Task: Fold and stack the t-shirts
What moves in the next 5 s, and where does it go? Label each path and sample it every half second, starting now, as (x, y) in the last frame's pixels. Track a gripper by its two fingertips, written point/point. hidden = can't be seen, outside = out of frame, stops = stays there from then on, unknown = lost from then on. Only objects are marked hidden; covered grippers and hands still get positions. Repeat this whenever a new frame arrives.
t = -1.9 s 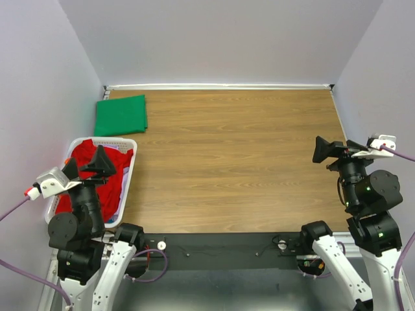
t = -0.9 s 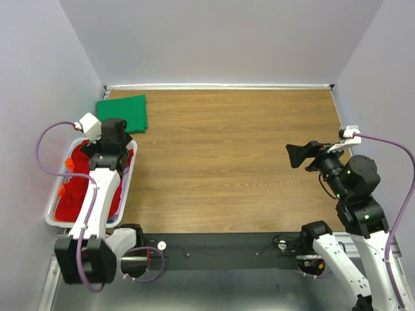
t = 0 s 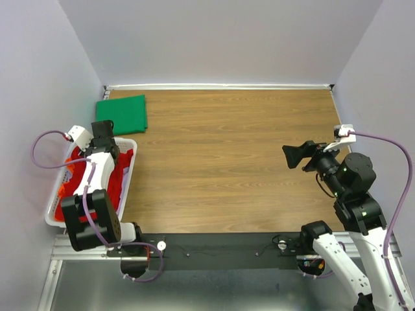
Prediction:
red t-shirt: (94, 178) (117, 156) (159, 133) (218, 112) (261, 124) (240, 158) (229, 168) (229, 168) (226, 167) (222, 165) (227, 161)
robot's left gripper: (96, 160)/(97, 159) (112, 110)/(112, 110) (168, 83)/(168, 83) (215, 75)/(215, 75) (271, 76)/(272, 76) (186, 125)/(204, 123) (229, 158)/(247, 163) (246, 169)/(261, 177) (237, 178)/(246, 183) (199, 167)/(201, 167) (156, 158)/(157, 157)
robot's right gripper: (285, 145)/(305, 144) (281, 145)/(301, 143) (279, 143)/(300, 142) (283, 144)/(303, 142) (302, 140)/(324, 142) (279, 145)/(299, 143) (267, 169)/(279, 172) (272, 185)/(278, 187) (272, 184)/(275, 186) (275, 180)/(277, 181) (300, 175)/(301, 177)

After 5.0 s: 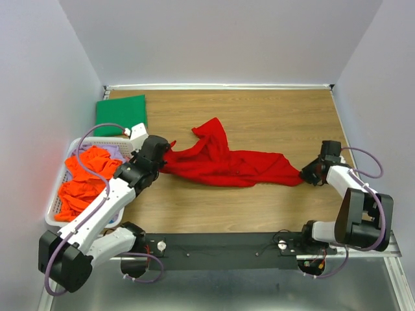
red t-shirt: (227, 161) (223, 163) (222, 164) (222, 164) (227, 162) (259, 145) (267, 141) (267, 140) (268, 140) (265, 144) (261, 149)
robot's left gripper: (156, 158)/(157, 157) (144, 165)/(158, 157) (162, 152)/(179, 148) (190, 161)/(202, 162) (193, 167)/(204, 167) (195, 168)/(209, 169) (188, 155)/(205, 153) (174, 152)/(193, 148) (170, 154)/(189, 150) (167, 159)/(186, 154) (165, 159)/(184, 154)
robot's right gripper: (300, 175)/(301, 177) (290, 158)/(297, 163) (234, 160)/(242, 158) (215, 164)/(223, 162) (229, 155)/(229, 155) (284, 100)/(290, 101) (257, 135)/(266, 136) (240, 137)/(248, 138) (225, 150)/(225, 150) (205, 200)/(210, 195) (213, 181)/(222, 176)

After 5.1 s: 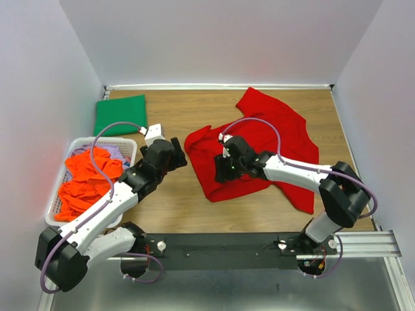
red t-shirt: (260, 150) (260, 150) (260, 150) (248, 155) (243, 158) (242, 158) (242, 158) (242, 158) (239, 153) stops
robot's left gripper: (165, 159)/(183, 154) (164, 160)/(183, 156) (162, 160)/(180, 155) (145, 156)/(161, 147) (167, 150)/(185, 147) (188, 124)/(205, 127) (195, 125)/(208, 129) (194, 124)/(194, 124) (169, 97)/(169, 97) (155, 107)/(169, 104) (175, 164)/(182, 164)
robot's right gripper: (215, 179)/(224, 176) (218, 182)/(225, 182) (199, 181)/(199, 181) (179, 206)/(186, 200) (242, 157)/(254, 158) (259, 160)/(271, 164) (260, 164)/(272, 168) (263, 167)/(275, 172) (267, 170)/(278, 176) (269, 145)/(281, 151) (282, 137)/(290, 142)

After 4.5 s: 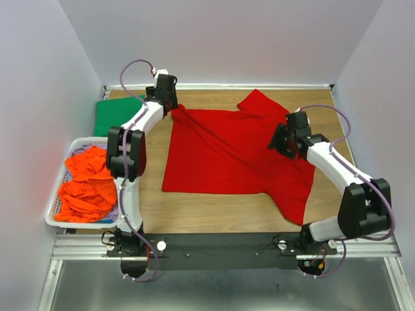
red t-shirt: (241, 152) (242, 152) (244, 152) (244, 152) (244, 152) (244, 152) (245, 148) (246, 143) stops
robot's left gripper: (155, 106)/(169, 104) (175, 160)/(183, 160) (176, 173)/(181, 172) (170, 180)/(179, 178) (175, 134)/(186, 132) (174, 127)/(184, 126) (173, 122)/(183, 121) (167, 108)/(179, 106) (168, 105)/(188, 103) (164, 141)/(182, 141) (168, 137)/(186, 137)
robot's right gripper: (269, 147)/(281, 153) (281, 138)/(290, 144) (280, 129)/(287, 133) (291, 120)/(298, 126) (276, 123)/(282, 126) (269, 125)/(276, 127) (269, 122)/(277, 123) (266, 114)/(279, 117) (258, 148)/(275, 148) (270, 185)/(288, 186) (281, 188)/(290, 188)

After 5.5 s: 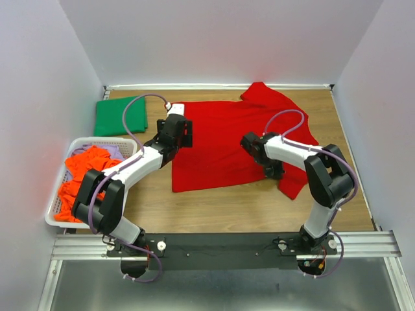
robot's left gripper: (170, 136)/(187, 137) (166, 149)/(183, 150) (161, 165)/(178, 166) (161, 171)/(177, 171) (160, 184)/(174, 184) (166, 188)/(173, 187) (171, 187)/(171, 187) (171, 187)/(171, 187) (166, 186)/(166, 186) (161, 174)/(161, 174) (162, 160)/(162, 160)
robot's right gripper: (282, 177)/(282, 177) (279, 176)/(279, 176) (285, 192)/(290, 191) (289, 175)/(301, 179) (306, 171)/(314, 178) (311, 169)/(319, 176) (311, 173)/(317, 179) (309, 176)/(313, 179) (313, 182)/(313, 182) (317, 173)/(317, 173) (316, 162)/(316, 162)

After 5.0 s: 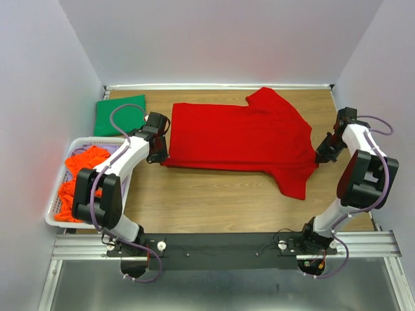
robot's left gripper: (162, 161)/(162, 161) (164, 155)/(164, 155) (165, 154)/(165, 154) (165, 152)/(166, 152) (152, 142)/(169, 138) (155, 146)/(172, 143) (157, 147)/(174, 145) (156, 147)/(173, 144) (155, 147)/(172, 145) (159, 152)/(176, 150) (165, 156)/(183, 155)
robot's right gripper: (316, 163)/(316, 163) (314, 158)/(314, 158) (312, 156)/(312, 156) (311, 154)/(312, 155) (293, 149)/(305, 154) (282, 180)/(294, 186) (287, 182)/(291, 184) (288, 158)/(288, 158) (284, 130)/(284, 130) (284, 125)/(284, 125) (279, 127)/(290, 130)

